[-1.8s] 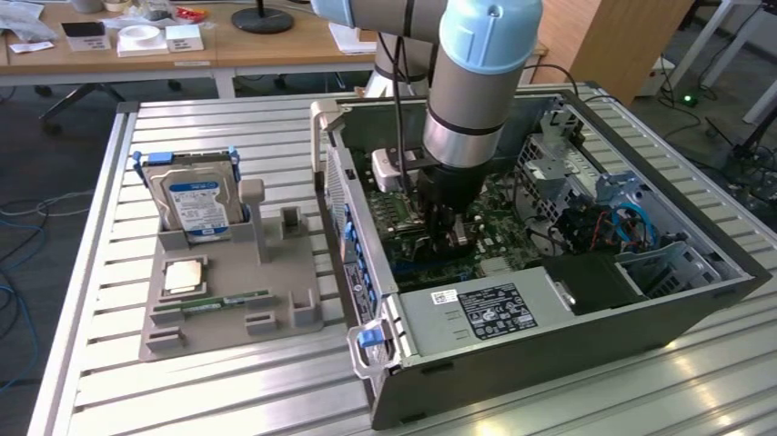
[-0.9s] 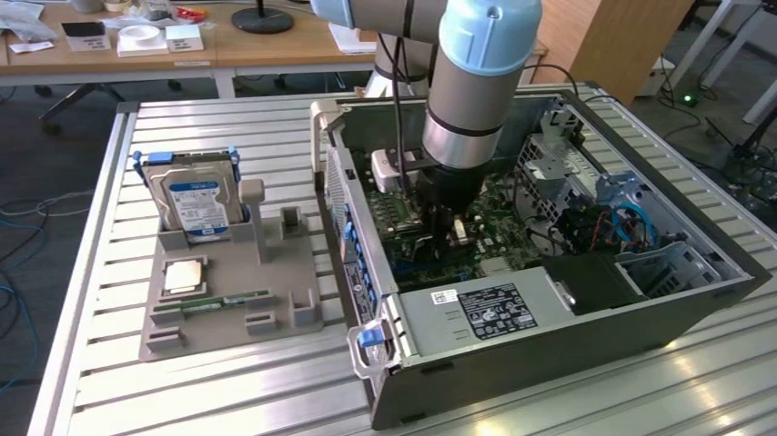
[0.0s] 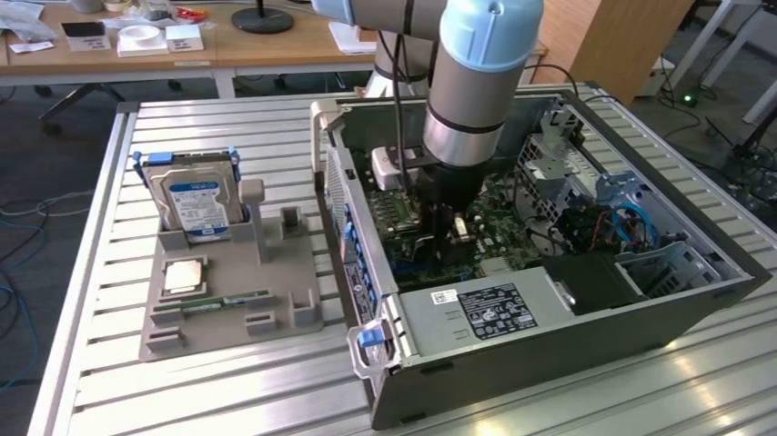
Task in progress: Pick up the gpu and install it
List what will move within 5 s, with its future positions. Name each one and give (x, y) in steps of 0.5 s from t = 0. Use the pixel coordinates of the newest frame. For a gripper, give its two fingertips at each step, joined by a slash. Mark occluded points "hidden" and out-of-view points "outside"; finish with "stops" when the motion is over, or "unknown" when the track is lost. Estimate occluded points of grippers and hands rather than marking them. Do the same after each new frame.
gripper: (366, 235)/(379, 264) (367, 228)/(380, 258) (368, 219)/(382, 249) (370, 209)/(384, 239) (372, 199)/(387, 230) (374, 189)/(389, 220) (375, 184)/(390, 215) (375, 183)/(390, 215) (375, 183)/(390, 215) (375, 184)/(390, 214) (377, 191)/(386, 209)

